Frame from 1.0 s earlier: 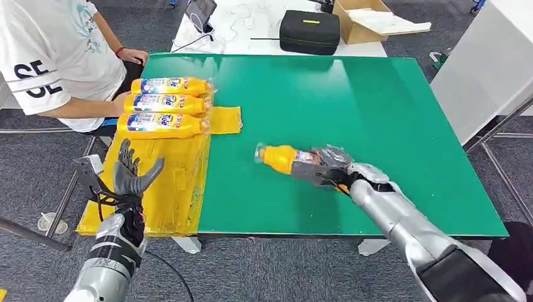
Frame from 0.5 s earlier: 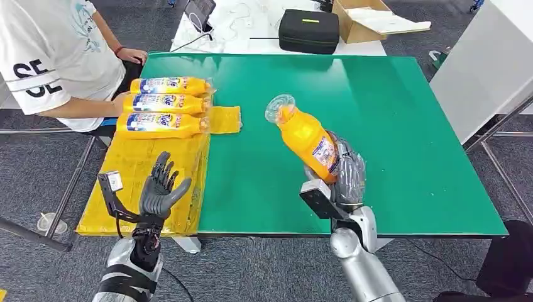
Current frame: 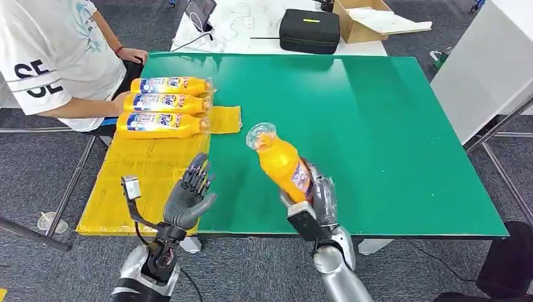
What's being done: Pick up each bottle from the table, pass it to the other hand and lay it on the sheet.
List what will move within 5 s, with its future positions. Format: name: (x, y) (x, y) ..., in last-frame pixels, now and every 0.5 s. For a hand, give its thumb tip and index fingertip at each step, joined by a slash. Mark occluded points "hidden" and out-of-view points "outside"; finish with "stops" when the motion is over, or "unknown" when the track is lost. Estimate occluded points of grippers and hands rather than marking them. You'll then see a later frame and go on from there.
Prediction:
orange detergent bottle: (285, 167) (257, 177) (229, 187) (210, 192) (197, 182) (170, 161) (137, 141) (133, 148) (148, 174) (149, 175) (154, 176)
left robot hand: (214, 195)/(202, 154) (219, 197)/(206, 159) (224, 200)/(209, 164) (224, 199)/(207, 169) (210, 184)/(188, 160) (187, 159)/(160, 137) (163, 144)/(133, 115) (159, 156)/(141, 127) (167, 187)/(173, 161) (168, 188)/(175, 162) (183, 198)/(186, 155)
right robot hand: (282, 194)/(302, 159) (260, 204)/(273, 168) (238, 214)/(243, 177) (222, 219)/(222, 180) (214, 217)/(223, 172) (222, 208)/(240, 157) (252, 189)/(259, 137) (263, 182)/(264, 128) (264, 182)/(261, 126) (261, 183)/(256, 128) (256, 184)/(250, 131)

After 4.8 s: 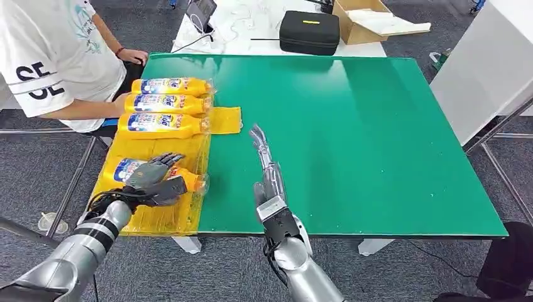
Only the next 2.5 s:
left robot hand: (177, 199)/(183, 156) (192, 197)/(190, 154) (151, 142)/(115, 116) (127, 185)/(61, 172) (163, 218)/(109, 196) (167, 214)/(113, 193)
right robot hand: (257, 184)/(252, 130) (254, 184)/(247, 132) (250, 188)/(247, 136) (290, 211)/(339, 166) (301, 216)/(361, 183) (301, 215)/(362, 184)
human hand on the left: (132, 93)/(136, 101) (133, 94)/(137, 102) (132, 93)/(136, 100) (130, 77)/(133, 83) (122, 17)/(132, 23) (169, 8)/(181, 13)

